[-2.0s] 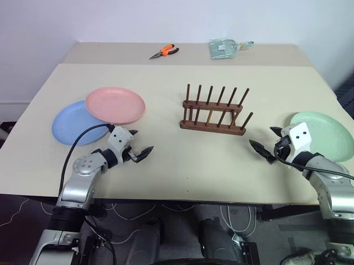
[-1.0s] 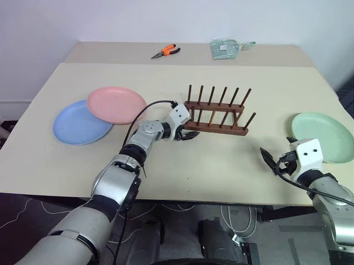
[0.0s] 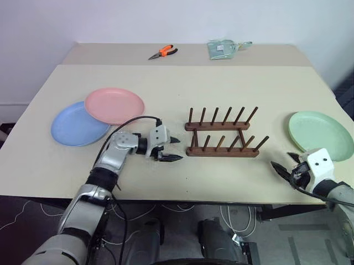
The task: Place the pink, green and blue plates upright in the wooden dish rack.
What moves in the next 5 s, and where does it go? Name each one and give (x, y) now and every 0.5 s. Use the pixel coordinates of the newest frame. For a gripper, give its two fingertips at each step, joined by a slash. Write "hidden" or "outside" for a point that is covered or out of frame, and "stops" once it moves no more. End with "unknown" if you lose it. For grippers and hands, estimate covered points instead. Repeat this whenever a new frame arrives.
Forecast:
wooden dish rack: (223, 135) (223, 125) (223, 115) stops
pink plate: (116, 105) (116, 105) (116, 105) (116, 105) (119, 106) (151, 93) (199, 71) (223, 56) (261, 48) (267, 74) (262, 97)
left gripper: (181, 141)/(184, 157) (184, 137)/(188, 148) (186, 133)/(192, 139) (107, 78)/(130, 83) (103, 106)/(109, 104) (126, 97)/(129, 93) (168, 70)/(170, 67) (153, 67)/(165, 68) (138, 91)/(158, 101) (163, 122)/(176, 139) (161, 124)/(175, 141)
right gripper: (270, 161)/(287, 152) (253, 150)/(265, 142) (235, 139)/(243, 132) (218, 151)/(233, 136) (215, 147)/(230, 133) (211, 128)/(223, 119) (204, 98)/(210, 96) (217, 87)/(226, 80) (250, 72)/(260, 70) (264, 79)/(275, 76) (263, 89)/(282, 83)

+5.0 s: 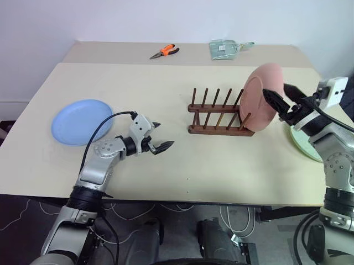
green plate: (322, 137) (322, 137) (329, 136) (291, 109) (253, 81) (236, 83) (233, 96) stops
blue plate: (82, 122) (82, 122) (82, 122) (82, 122) (82, 122) (82, 122) (82, 122) (88, 117) (102, 105) (143, 76) (172, 61)
left gripper: (161, 124)/(175, 141) (159, 118)/(173, 136) (194, 125)/(204, 150) (181, 120)/(193, 143) (168, 115)/(182, 135) (162, 114)/(177, 133) (119, 118)/(129, 127) (62, 122)/(65, 117) (76, 119)/(77, 115) (68, 80)/(79, 76) (42, 61)/(65, 56)
right gripper: (263, 89)/(282, 83) (293, 110)/(315, 100) (310, 145)/(313, 149) (280, 114)/(285, 116) (250, 83)/(257, 83) (238, 70)/(251, 68) (216, 85)/(235, 71) (178, 115)/(195, 86) (173, 120)/(189, 90) (170, 110)/(180, 89) (169, 92)/(177, 83)

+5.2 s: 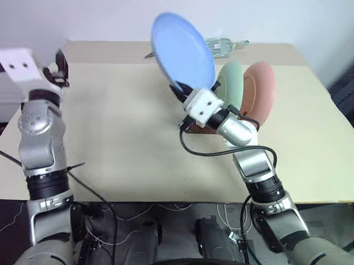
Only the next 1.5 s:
blue plate: (183, 55) (199, 65) (204, 84) (205, 94)
left gripper: (32, 54)/(60, 49) (134, 114)/(149, 123) (149, 115)/(162, 127) (147, 111)/(161, 123)
right gripper: (169, 84)/(176, 81) (191, 67)/(198, 66) (200, 62)/(212, 59) (227, 29)/(249, 20)

